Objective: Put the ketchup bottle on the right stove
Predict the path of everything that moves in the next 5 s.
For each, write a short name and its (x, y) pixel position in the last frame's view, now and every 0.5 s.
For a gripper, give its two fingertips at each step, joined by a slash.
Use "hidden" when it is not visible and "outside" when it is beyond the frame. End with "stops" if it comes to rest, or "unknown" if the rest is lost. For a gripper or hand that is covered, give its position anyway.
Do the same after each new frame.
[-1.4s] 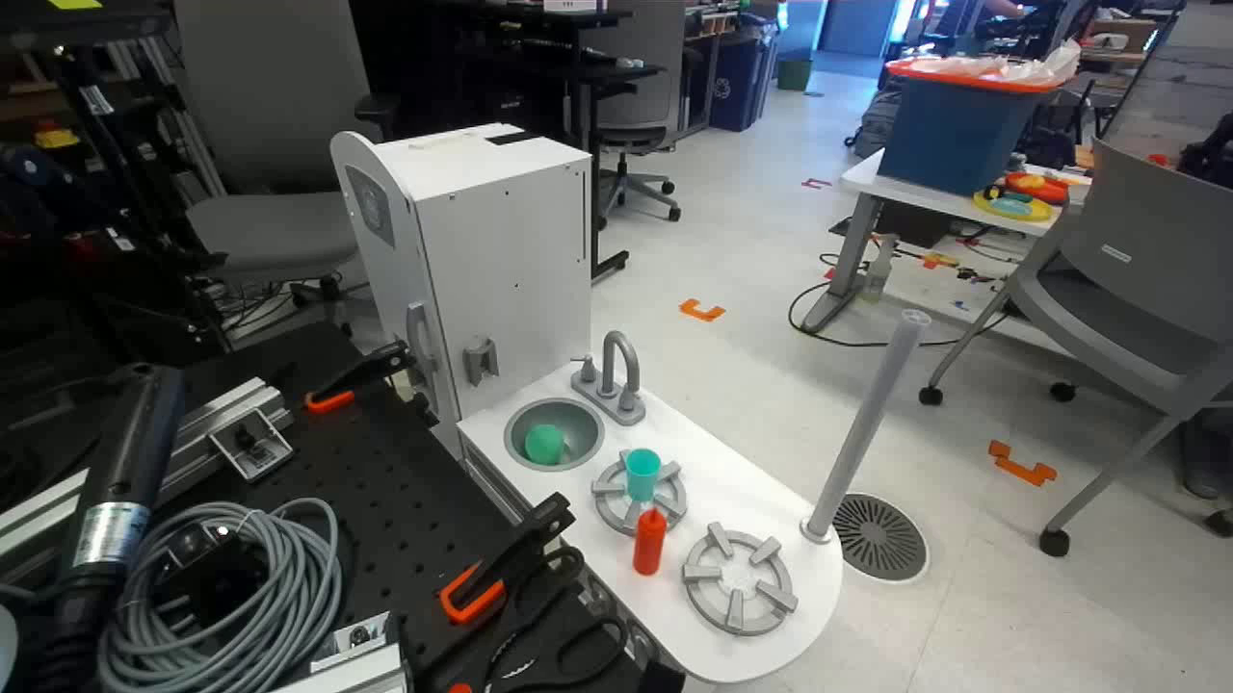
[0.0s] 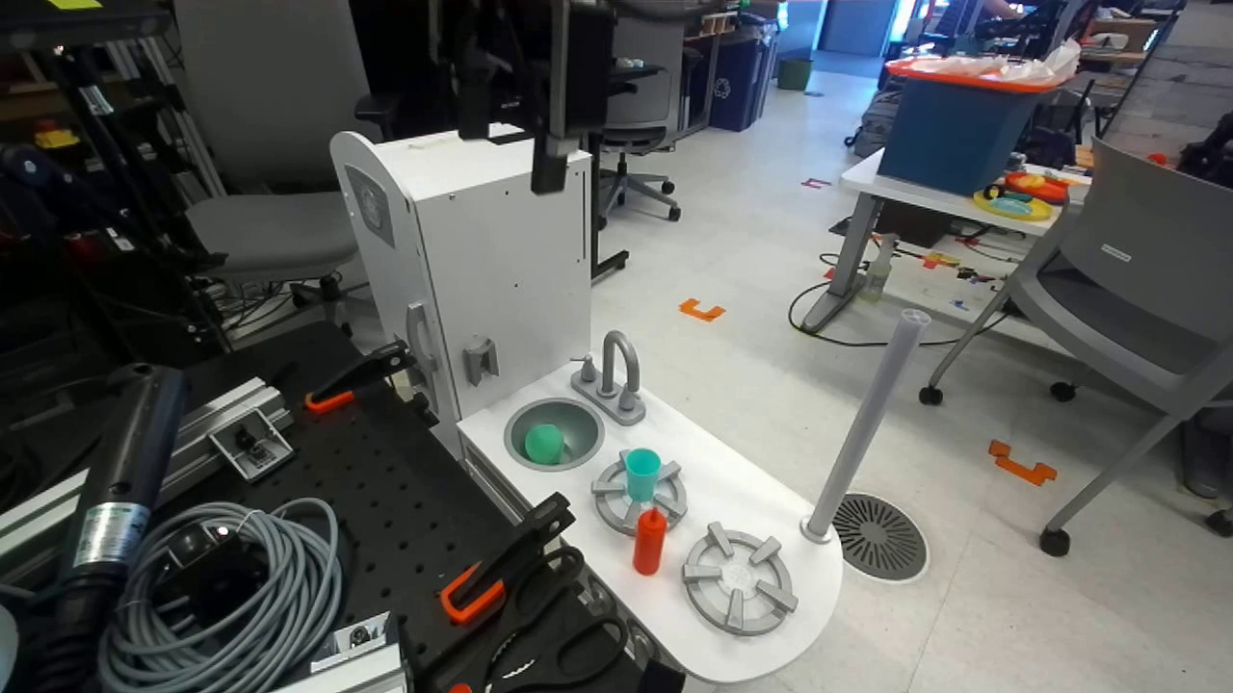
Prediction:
red ketchup bottle: (649, 541) (649, 541) (649, 541) (649, 541) (649, 541) (658, 538) (676, 531) (695, 525) (711, 528) (725, 539) (740, 550)
gripper: (547, 188)/(477, 140) (640, 369)/(580, 318) (645, 488)/(590, 440) (652, 519)/(604, 476) (667, 544)/(621, 502) (663, 556)/(627, 522) (654, 541)/(635, 525) (681, 534)/(661, 516) (735, 522)/(715, 502) (753, 531)/(733, 509) (754, 559)/(734, 537)

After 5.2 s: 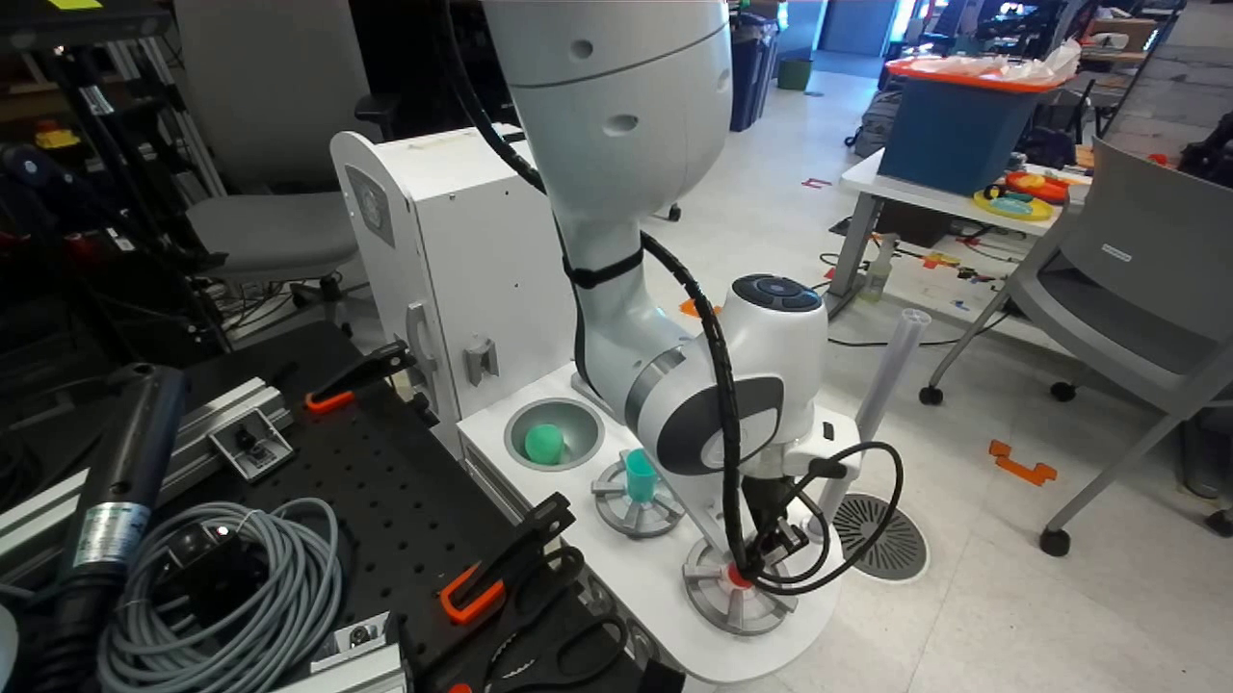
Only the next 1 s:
gripper: (755, 561)/(736, 538) (754, 568)/(730, 540) (748, 596)/(702, 538)

